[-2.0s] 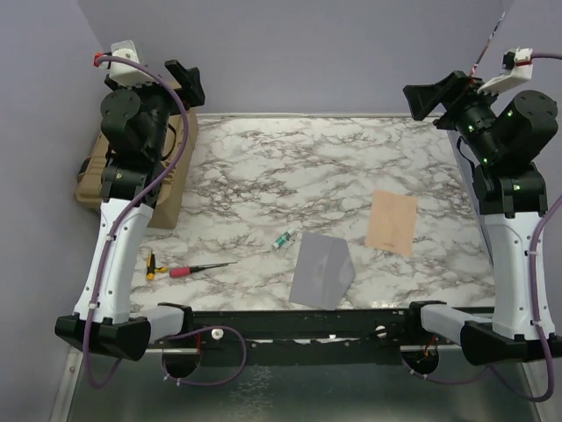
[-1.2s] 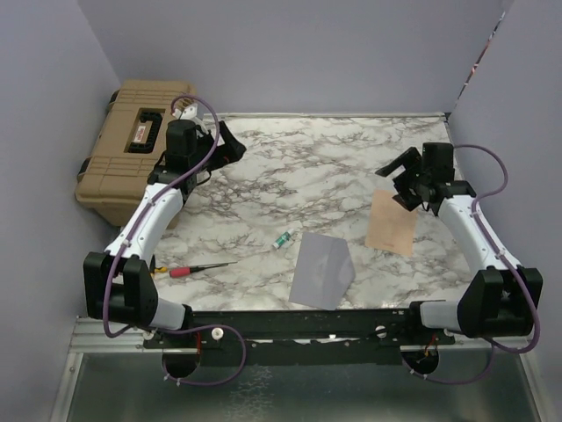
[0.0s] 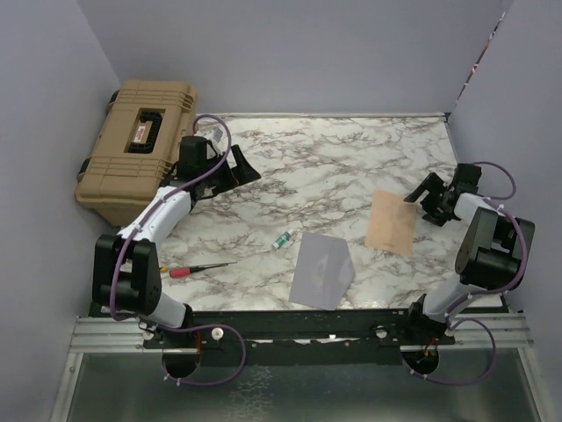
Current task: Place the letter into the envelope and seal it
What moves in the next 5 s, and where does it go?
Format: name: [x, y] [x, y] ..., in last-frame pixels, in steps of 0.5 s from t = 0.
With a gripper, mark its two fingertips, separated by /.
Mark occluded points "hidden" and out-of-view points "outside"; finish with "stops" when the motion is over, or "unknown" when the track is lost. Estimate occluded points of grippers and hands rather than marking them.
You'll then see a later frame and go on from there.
tan paper letter: [392, 222] [384, 225] [373, 226] [369, 227] [375, 208] [389, 165] [383, 122] [359, 112] [344, 110] [340, 114] [332, 123]
robot's left gripper: [239, 183]/[260, 176] [291, 193]/[313, 190] [340, 217]/[359, 218] [349, 214]/[360, 215] [342, 205]/[363, 207] [303, 155]/[329, 155] [282, 113]/[307, 108] [278, 107]/[301, 109] [295, 131]/[309, 130] [315, 127]/[318, 125] [317, 128]/[317, 128]
robot's right gripper: [405, 200]/[422, 216] [395, 203]/[407, 220] [388, 213]/[399, 229] [380, 221]/[387, 233] [383, 228]/[383, 228] [402, 171]/[402, 171] [398, 129]/[398, 129] [382, 118]/[382, 118] [369, 114]/[369, 114] [364, 117]/[364, 117] [360, 122]/[357, 118]

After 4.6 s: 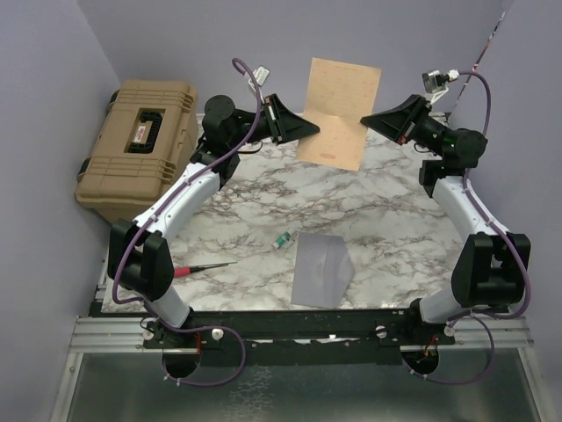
tan paper letter: [339, 114] [330, 126] [321, 137] [312, 147] [304, 156] [309, 164] [316, 170] [321, 171] [319, 173] [317, 186] [319, 194]
robot's left gripper: [317, 127]/[318, 126] [317, 129]/[317, 129] [314, 124]/[314, 124] [311, 125]/[311, 125] [309, 139]/[309, 139] [321, 153]/[321, 153] [311, 139]/[314, 143] [239, 142]/[256, 144] [291, 153]/[309, 164] [309, 173]/[316, 183] [313, 189]/[315, 195]
robot's right gripper: [362, 119]/[362, 119] [360, 120]/[358, 114] [364, 133]/[358, 121] [360, 151]/[358, 133] [341, 158]/[342, 140] [336, 171]/[332, 158] [335, 169]/[335, 169] [329, 167]/[329, 167] [325, 166]/[325, 166] [323, 172]/[323, 172] [318, 180]/[318, 179]

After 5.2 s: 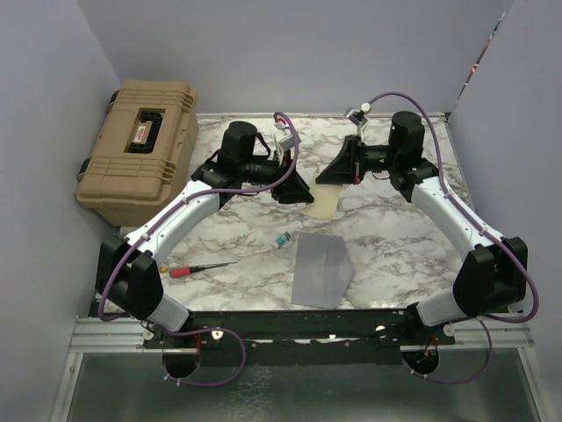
tan paper letter: [322, 195] [322, 192] [321, 187] [316, 179] [316, 177] [319, 170] [340, 223] [348, 259] [346, 267] [341, 268] [339, 260]
robot's left gripper: [312, 190]/[314, 198] [313, 191]/[316, 197] [315, 189]/[315, 189] [307, 180]/[307, 180] [310, 180]/[310, 180] [307, 173]/[314, 177] [285, 217]/[307, 216] [290, 263]/[311, 261] [292, 269]/[307, 266] [298, 268]/[309, 266] [305, 268]/[316, 265]
robot's right gripper: [316, 180]/[316, 180] [314, 179]/[314, 179] [313, 172]/[313, 172] [319, 161]/[330, 158] [319, 177]/[319, 176] [319, 169]/[319, 169] [345, 227]/[346, 227] [350, 267]/[350, 267] [347, 265]/[347, 265] [342, 270]/[342, 270] [334, 259]/[334, 260]

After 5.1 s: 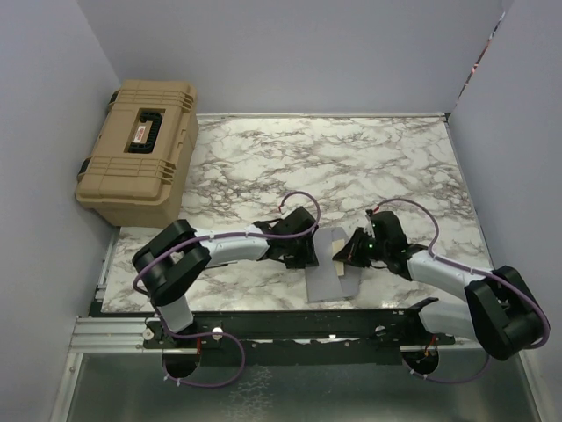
tan paper letter: [339, 258] [335, 226] [329, 227] [329, 226] [333, 229] [332, 230] [332, 232] hidden hidden hidden hidden
grey envelope: [333, 265] [331, 232] [325, 234] [324, 233] [330, 233] stops
robot's left gripper: [307, 266]/[318, 264] [310, 232]/[323, 229] [298, 214]/[314, 213] [288, 216]/[307, 215] [303, 211]/[315, 209] [304, 209]/[320, 206] [301, 223]/[318, 220] [307, 227]/[316, 226] [309, 228]/[317, 227] [309, 217]/[323, 216] [272, 224]/[291, 229]
robot's right gripper: [334, 257]/[334, 257] [332, 226]/[332, 226] [328, 211]/[344, 217] [329, 218]/[343, 224] [323, 215]/[335, 220] [328, 209]/[341, 214] [331, 224]/[344, 230] [325, 232]/[338, 239] [320, 232]/[332, 239] [334, 216]/[348, 221] [350, 235]/[367, 242]

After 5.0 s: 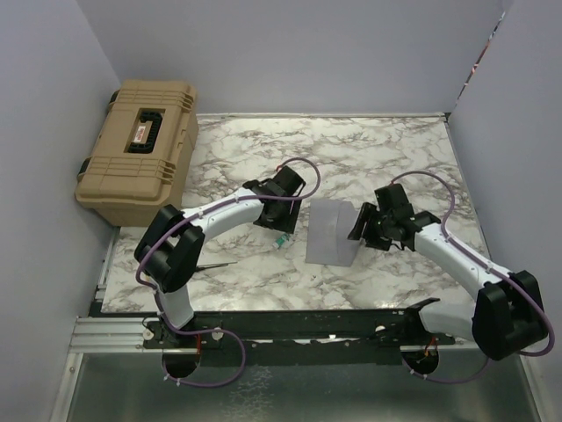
grey envelope: [333, 232] [333, 232] [322, 226] stops
green and white glue stick: [283, 239] hidden hidden hidden [312, 197] [313, 198] [313, 200] hidden hidden hidden hidden
robot's left gripper: [270, 226]/[290, 231] [273, 236]/[282, 240] [280, 235]/[280, 235] [289, 221]/[290, 222] [309, 206]/[309, 206] [310, 204]/[310, 204] [309, 208]/[310, 209] [306, 200]/[316, 214] [311, 211]/[313, 213] [319, 204]/[320, 207] [303, 220]/[304, 222]
robot's right gripper: [350, 236]/[367, 243] [347, 245]/[360, 253] [338, 237]/[344, 241] [340, 213]/[357, 222] [323, 196]/[333, 201] [316, 192]/[323, 196] [315, 195]/[319, 197] [315, 195]/[316, 196] [316, 197]/[318, 198] [327, 189]/[328, 190] [349, 174]/[349, 176]

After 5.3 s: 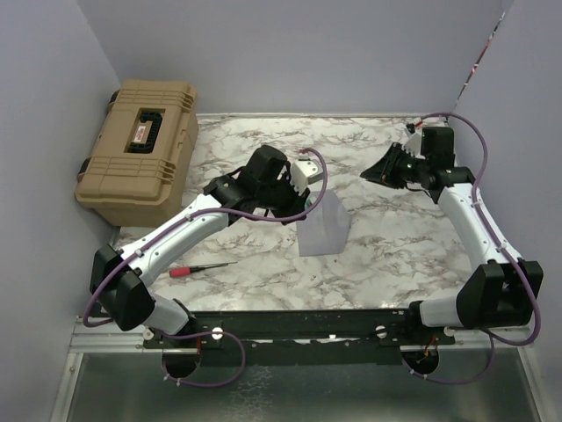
green and white glue stick: [308, 203] hidden hidden hidden hidden [323, 172] [328, 165] [327, 166] [322, 168] [318, 169] [314, 159]
robot's left gripper: [305, 214]/[307, 217] [315, 199]/[317, 201] [316, 197]/[318, 199] [316, 197]/[318, 199] [316, 196]/[318, 198] [329, 177]/[331, 178] [337, 173]/[339, 175] [336, 171]/[338, 173] [320, 165]/[327, 167] [323, 163]/[324, 163] [317, 147]/[317, 147]
robot's right gripper: [364, 176]/[367, 177] [375, 231]/[378, 232] [369, 239]/[372, 240] [365, 238]/[374, 241] [364, 226]/[381, 233] [346, 169]/[362, 177] [332, 149]/[342, 153] [332, 153]/[333, 153] [323, 156]/[325, 156] [320, 157]/[334, 157] [318, 162]/[328, 162]

